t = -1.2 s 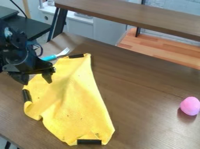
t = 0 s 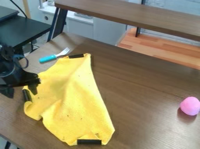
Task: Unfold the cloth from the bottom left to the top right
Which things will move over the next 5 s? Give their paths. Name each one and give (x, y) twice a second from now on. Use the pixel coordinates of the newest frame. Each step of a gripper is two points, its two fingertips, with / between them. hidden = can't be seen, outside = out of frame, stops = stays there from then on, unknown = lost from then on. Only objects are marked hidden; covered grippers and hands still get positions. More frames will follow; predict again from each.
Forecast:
yellow cloth: (72, 101) (71, 101) (71, 101) (72, 100) (78, 98) (84, 96) (90, 93) (98, 91) (107, 89) (110, 91) (113, 88)
green toy broccoli: hidden hidden hidden hidden hidden hidden (86, 84) (86, 84) (87, 84) (90, 85) (90, 84)
black robot gripper: (11, 98)/(35, 95) (18, 102)/(28, 101) (21, 99)/(27, 99) (31, 86)/(36, 84) (55, 77)/(60, 76) (81, 72)/(85, 70) (107, 66)/(111, 65) (125, 60)/(129, 58) (138, 52)/(143, 50) (141, 49)/(145, 47) (144, 44)/(147, 39)

